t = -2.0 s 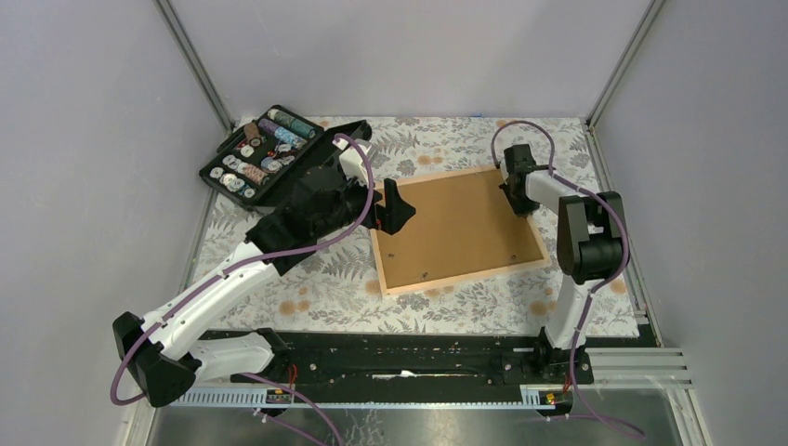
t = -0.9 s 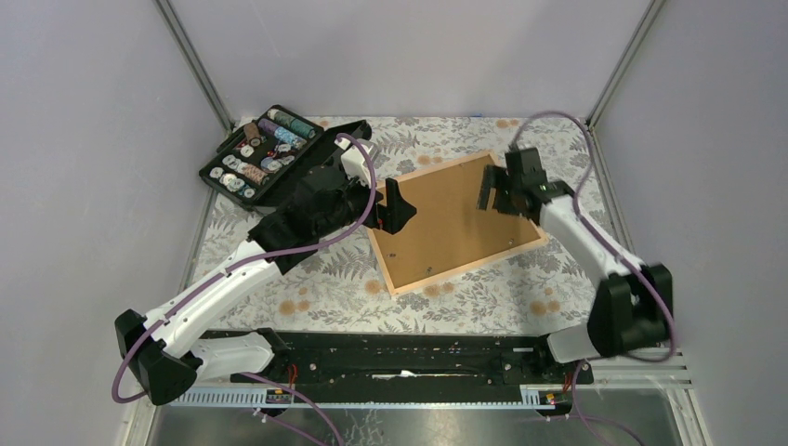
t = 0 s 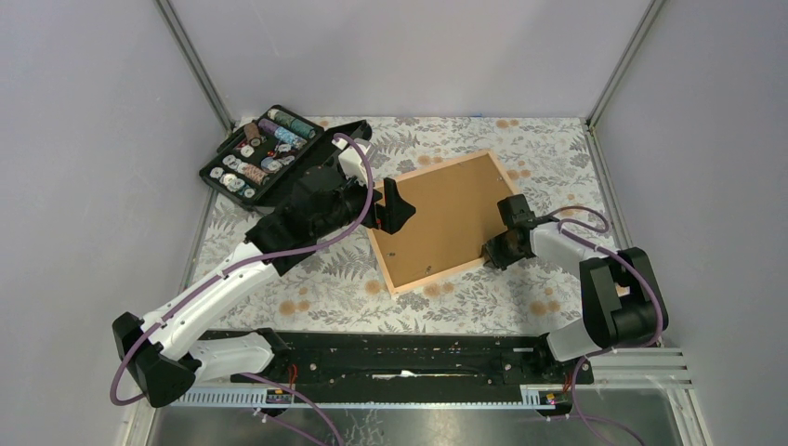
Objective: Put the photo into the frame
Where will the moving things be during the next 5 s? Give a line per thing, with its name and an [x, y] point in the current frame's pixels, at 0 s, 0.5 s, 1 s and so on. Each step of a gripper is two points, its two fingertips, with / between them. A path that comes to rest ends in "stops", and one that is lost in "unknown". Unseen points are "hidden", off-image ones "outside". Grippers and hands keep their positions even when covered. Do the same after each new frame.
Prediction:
wooden picture frame with brown backing: [449, 221] [445, 225] [429, 243] [428, 241] [428, 241] [424, 238] [421, 233] [419, 230] [419, 231] [422, 231] [430, 226]
robot's right gripper: [483, 258]/[486, 263] [497, 252]/[502, 255] [490, 237]/[495, 237] [485, 200]/[510, 206] [485, 207]/[500, 212] [495, 207]/[495, 207] [481, 200]/[502, 208] [470, 253]/[494, 258] [467, 256]/[483, 259] [484, 246]/[484, 246] [486, 233]/[498, 232]

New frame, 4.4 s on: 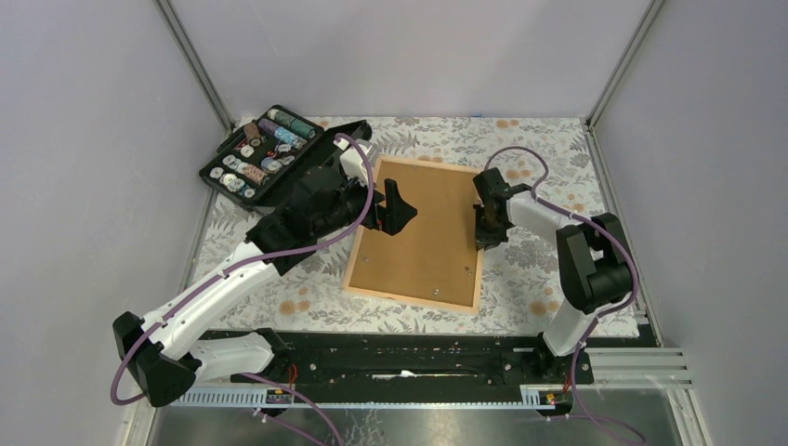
robot's right gripper: [483, 247]/[483, 247] [488, 233]/[496, 232] [478, 245]/[500, 244] [478, 253]/[496, 253] [485, 254]/[489, 254] [481, 251]/[493, 251] [460, 263]/[482, 269] [468, 278]/[479, 300] [463, 268]/[472, 290] [471, 278]/[480, 300] [472, 288]/[476, 297]

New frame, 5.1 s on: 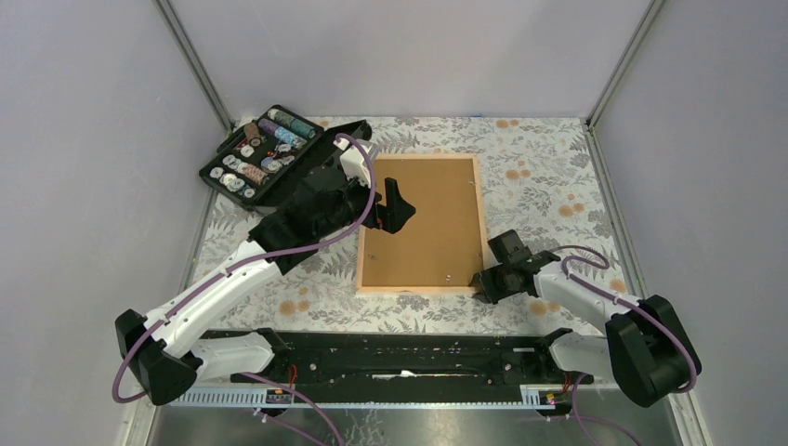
wooden picture frame with brown backing: [422, 223] [428, 214] [439, 219] [448, 222] [448, 222] [446, 223] [436, 233] [419, 261] stops
robot's right gripper: [472, 287]/[475, 295] [500, 257]/[504, 262] [522, 245]/[528, 247] [530, 226]/[542, 227] [506, 260]/[524, 267] [501, 272]/[502, 273] [520, 253]/[521, 253] [501, 255]/[501, 255] [488, 238]/[509, 239] [479, 228]/[506, 230] [480, 231]/[500, 232]

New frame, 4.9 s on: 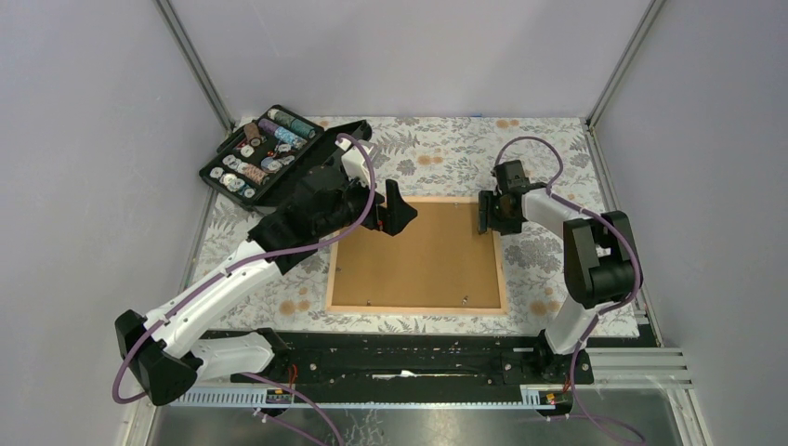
robot's right gripper: [480, 232]/[500, 233] [486, 228]/[496, 229] [489, 227]/[494, 228] [478, 223]/[505, 228] [490, 274]/[515, 294] [483, 302]/[499, 324] [500, 279]/[500, 279] [502, 230]/[502, 230] [484, 209]/[511, 218] [477, 225]/[503, 232] [478, 222]/[499, 228]

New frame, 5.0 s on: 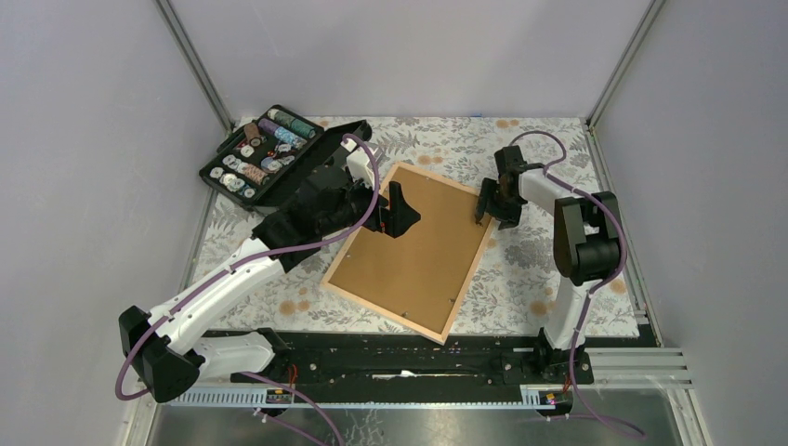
wooden picture frame with brown backing: [415, 248] [415, 248] [415, 248] [416, 248] [417, 249] [416, 248] [414, 246] [413, 244] [430, 240] [440, 236] [448, 236]
robot's right gripper: [478, 222]/[499, 228] [482, 221]/[494, 225] [485, 222]/[494, 225] [493, 224]/[493, 224] [486, 211]/[509, 218] [477, 240]/[503, 251] [458, 266]/[477, 276] [461, 263]/[472, 267] [492, 252]/[492, 252] [504, 240]/[504, 240] [510, 244]/[510, 244]

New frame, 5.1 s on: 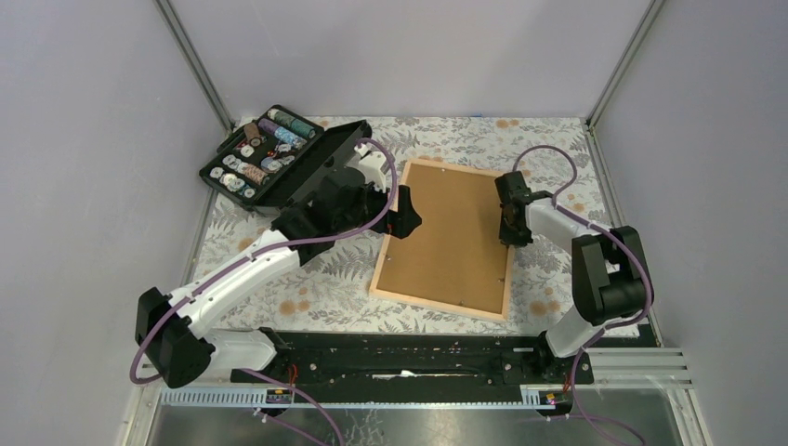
robot's left gripper: [390, 209]/[420, 219] [388, 213]/[419, 223] [372, 257]/[389, 258] [373, 274]/[378, 274] [376, 277]/[379, 277] [372, 277]/[375, 276] [375, 278]/[379, 278] [377, 279]/[381, 279] [372, 277]/[381, 277] [375, 274]/[393, 273] [408, 294]/[429, 299]
robot's right gripper: [512, 244]/[516, 245] [481, 235]/[505, 239] [414, 248]/[416, 249] [404, 253]/[404, 253] [393, 256]/[393, 256] [397, 242]/[404, 244] [402, 271]/[402, 271] [392, 262]/[392, 262] [398, 262]/[413, 262] [499, 243]/[531, 252] [506, 260]/[520, 267]

